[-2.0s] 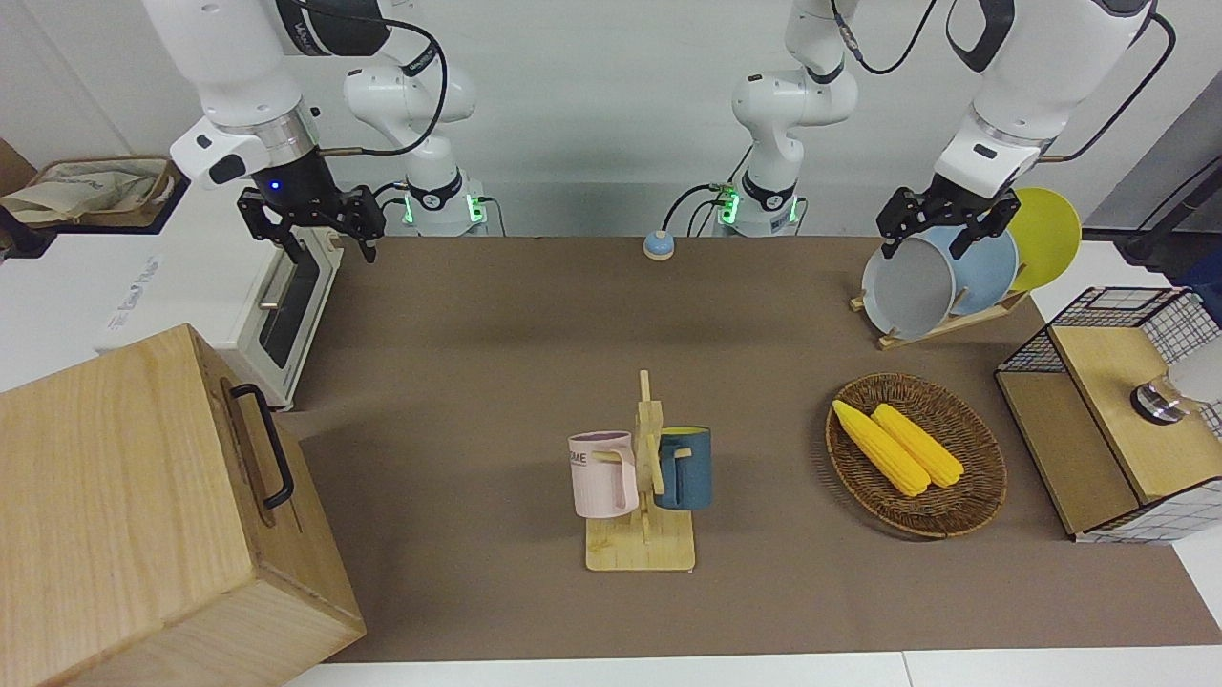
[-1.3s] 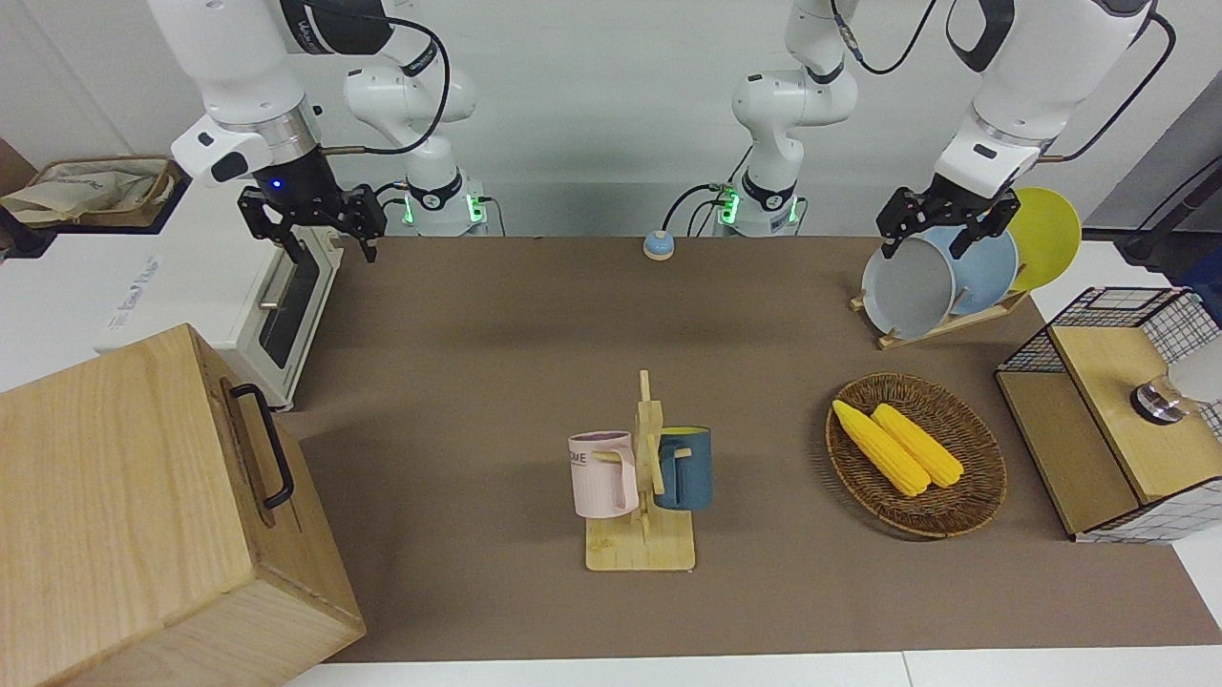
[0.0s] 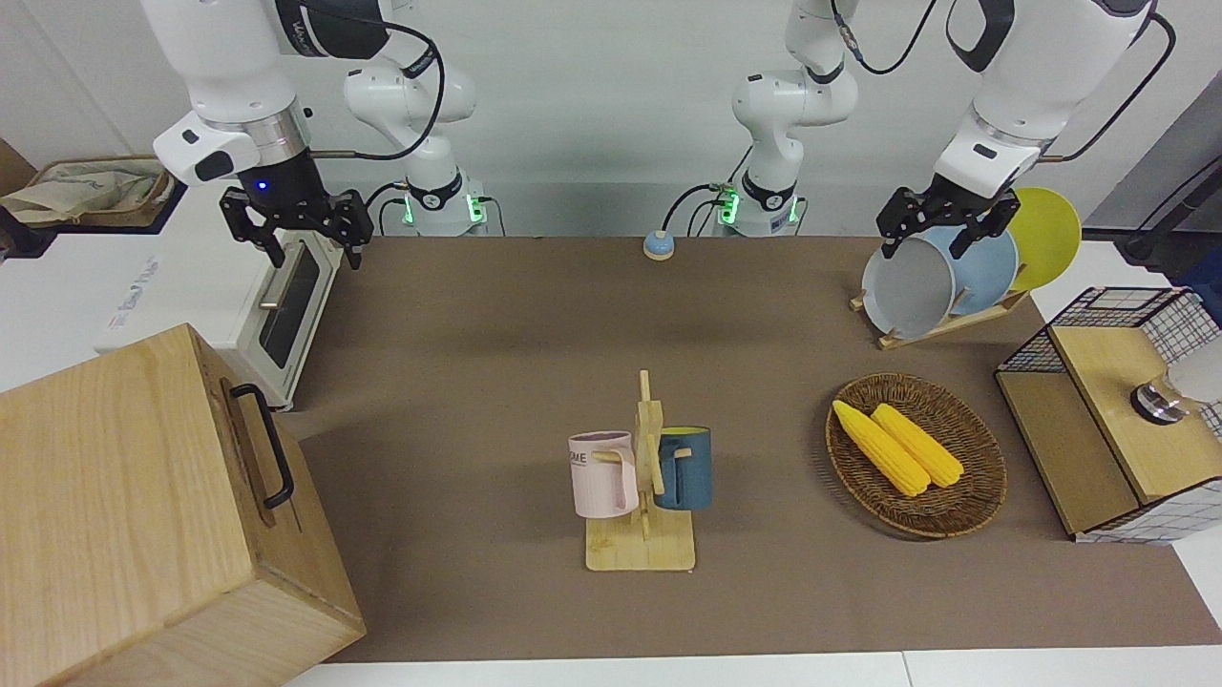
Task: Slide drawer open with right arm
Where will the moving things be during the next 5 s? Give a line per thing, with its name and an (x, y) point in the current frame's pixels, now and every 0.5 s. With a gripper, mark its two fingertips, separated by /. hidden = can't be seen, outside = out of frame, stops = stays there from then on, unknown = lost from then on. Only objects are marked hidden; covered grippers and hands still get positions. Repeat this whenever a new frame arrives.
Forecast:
wooden drawer with black handle: (153, 510) (153, 510) (153, 510) (153, 510) (153, 510) (153, 510) (153, 510) (153, 510) (166, 504) (190, 493) (214, 482)
robot's right gripper: (297, 263)/(365, 262) (268, 268)/(345, 275) (268, 270)/(346, 290) (280, 301)/(341, 330) (306, 362)/(344, 390) (308, 400)/(334, 430) (258, 428)/(294, 458) (243, 442)/(278, 469) (255, 460)/(262, 465) (264, 457)/(271, 463) (323, 430)/(328, 436)

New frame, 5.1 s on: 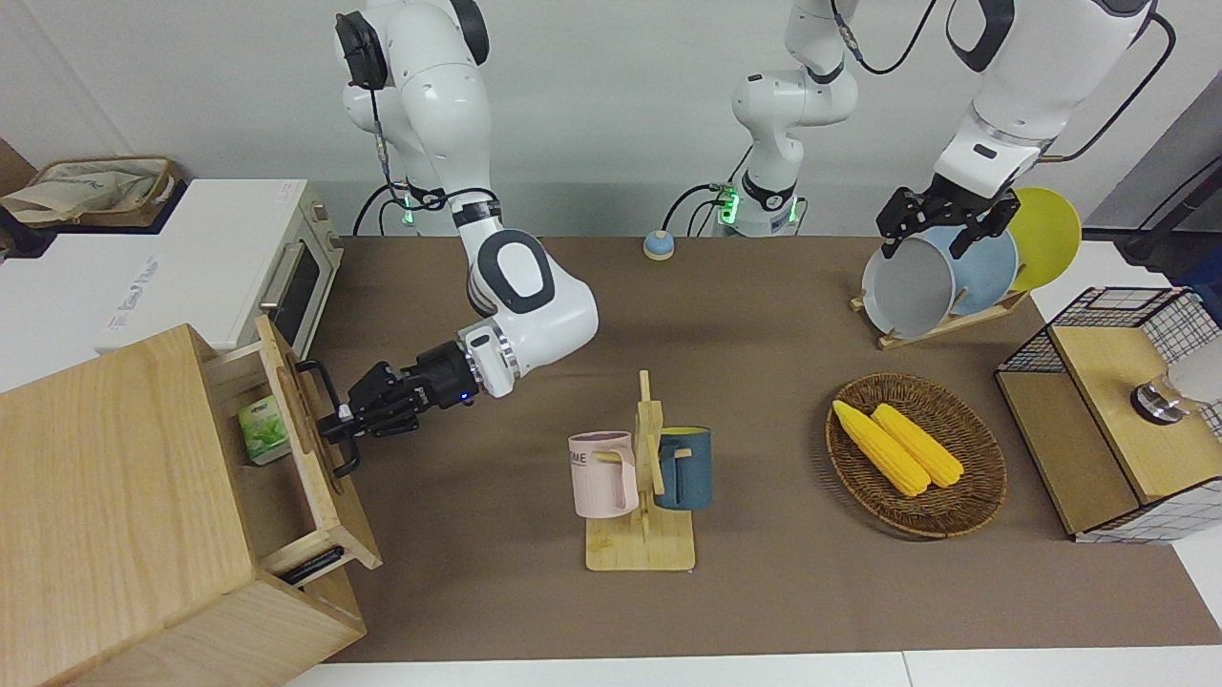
wooden drawer with black handle: (218, 481) (266, 458) (318, 434) (341, 424) stops
small green packet: (263, 431) (315, 408) (374, 383) (400, 373) stops
robot's right gripper: (328, 427)/(333, 433) (379, 404)/(383, 410) (428, 383)/(430, 390) (461, 368)/(464, 375) (471, 364)/(473, 370) (471, 363)/(474, 371) (481, 341)/(491, 376) (483, 339)/(495, 378) (517, 327)/(531, 365) (520, 310)/(548, 343) (490, 262)/(541, 287)

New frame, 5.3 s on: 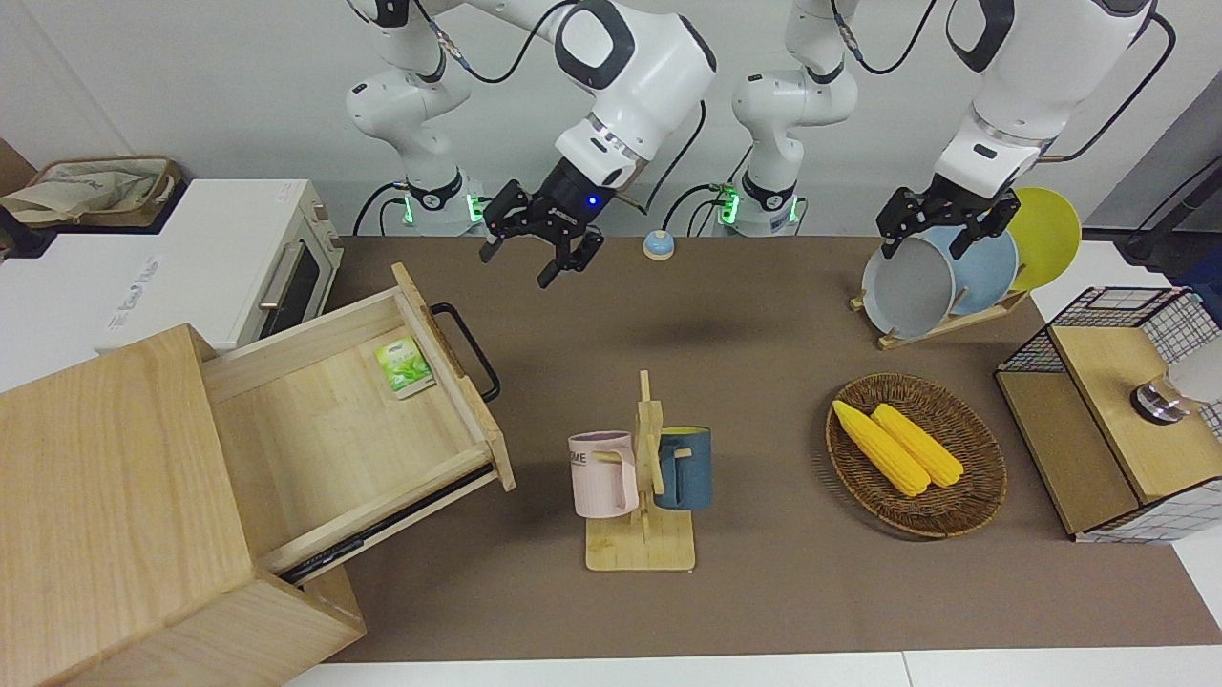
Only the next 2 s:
robot's right gripper: (467, 247)/(527, 267) (415, 244)/(486, 256) (344, 263)/(417, 266) (306, 278)/(377, 278) (307, 287)/(376, 287)

